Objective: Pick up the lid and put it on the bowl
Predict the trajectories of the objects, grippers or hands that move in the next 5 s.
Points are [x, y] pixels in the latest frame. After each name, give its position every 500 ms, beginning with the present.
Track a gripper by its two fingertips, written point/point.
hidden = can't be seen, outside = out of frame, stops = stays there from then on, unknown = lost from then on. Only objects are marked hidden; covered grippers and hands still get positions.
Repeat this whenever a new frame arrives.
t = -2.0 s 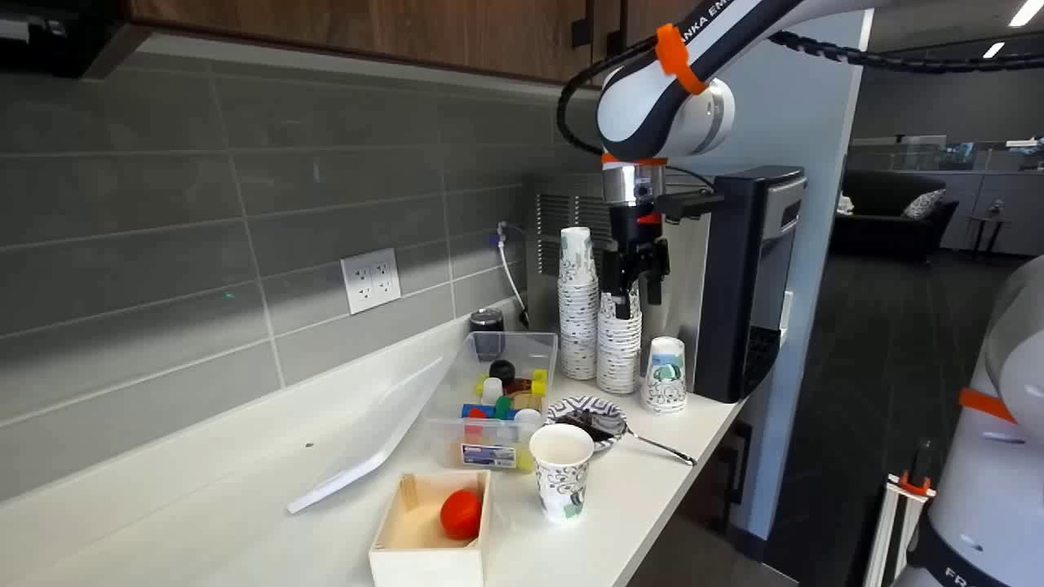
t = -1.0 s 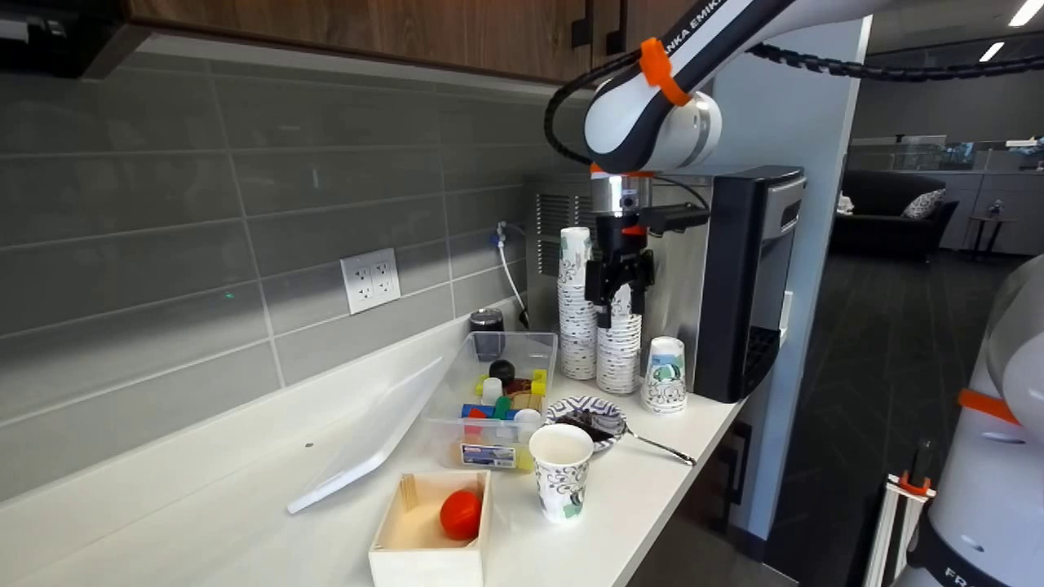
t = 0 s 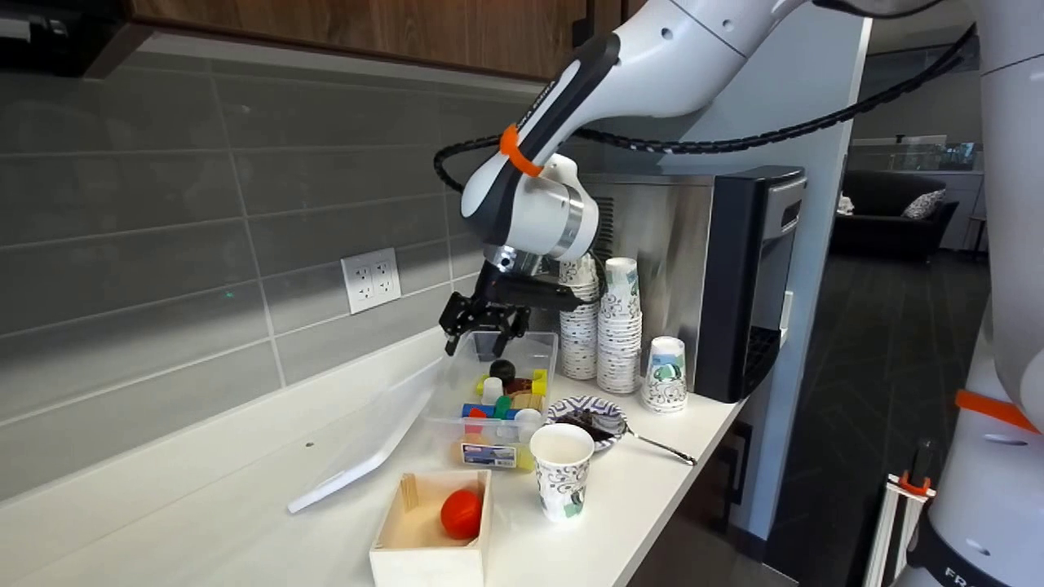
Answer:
translucent white plastic lid: [374, 435] [374, 435] [374, 435] [375, 437] [387, 428] [409, 397] [436, 352] [460, 337] [476, 341] [491, 339] [502, 335]
clear plastic bin of toys: [494, 400] [493, 400] [492, 401] [489, 399] [486, 398] [489, 396] [495, 391] [501, 389] [505, 387] stops
gripper: [495, 355]/[452, 355] [466, 369]/[423, 365] [454, 383]/[413, 379] [441, 388]/[422, 386] [429, 369]/[419, 368] [424, 344]/[420, 343] [451, 302]/[448, 300] [492, 291]/[489, 290] [511, 306]/[509, 304] [530, 304]/[528, 302] [544, 306]/[542, 304]

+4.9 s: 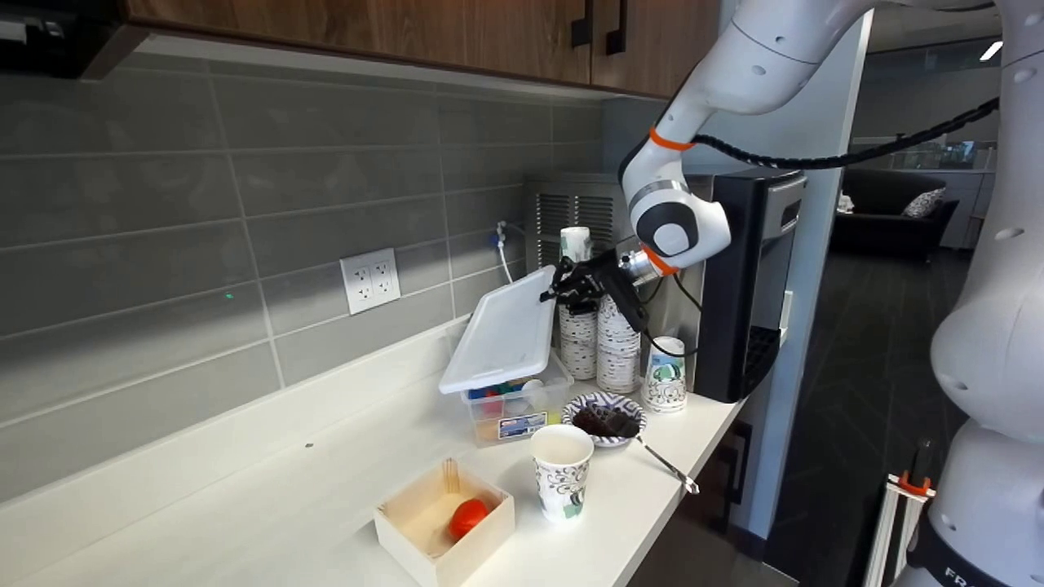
translucent white plastic lid: [502, 334] [499, 338] [504, 340] [512, 348] [512, 352] stops
gripper: [543, 304]/[541, 301] [543, 310]/[541, 308] [548, 314]/[546, 311] [557, 325]/[555, 322] [559, 325]/[556, 322] [580, 340]/[560, 326] [600, 338]/[562, 319] [590, 326]/[548, 313] [579, 339]/[533, 334] [581, 366]/[532, 369] [586, 394]/[535, 407]

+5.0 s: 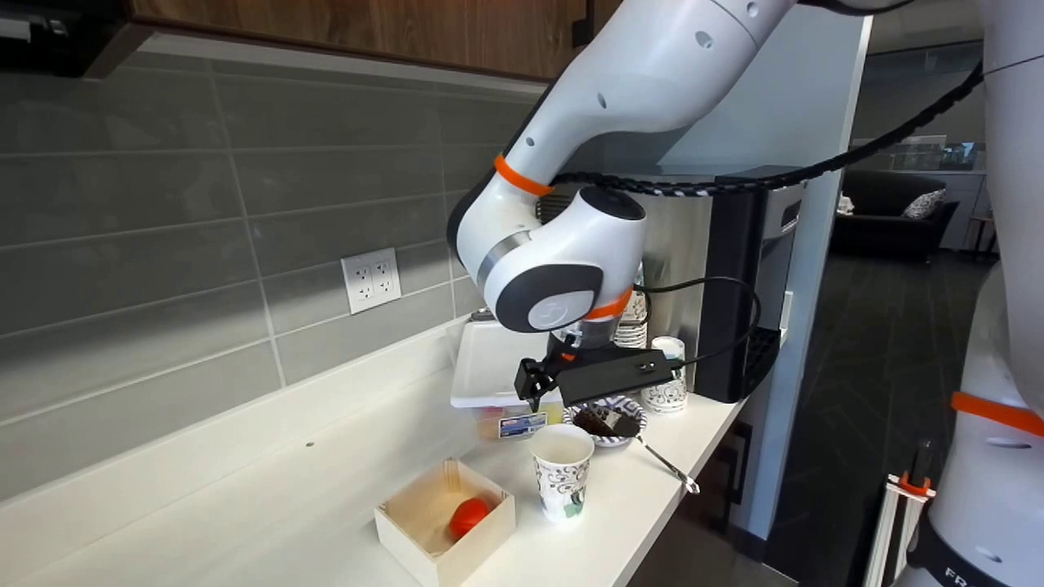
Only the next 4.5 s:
gripper: [586, 394]/[535, 407] [559, 361]/[510, 376] [546, 366]/[497, 382] [540, 378]/[491, 395] [540, 394]/[491, 413] [535, 394]/[487, 411] [542, 388]/[494, 404] [550, 381]/[502, 396] [565, 376]/[518, 390] [568, 366]/[521, 379]

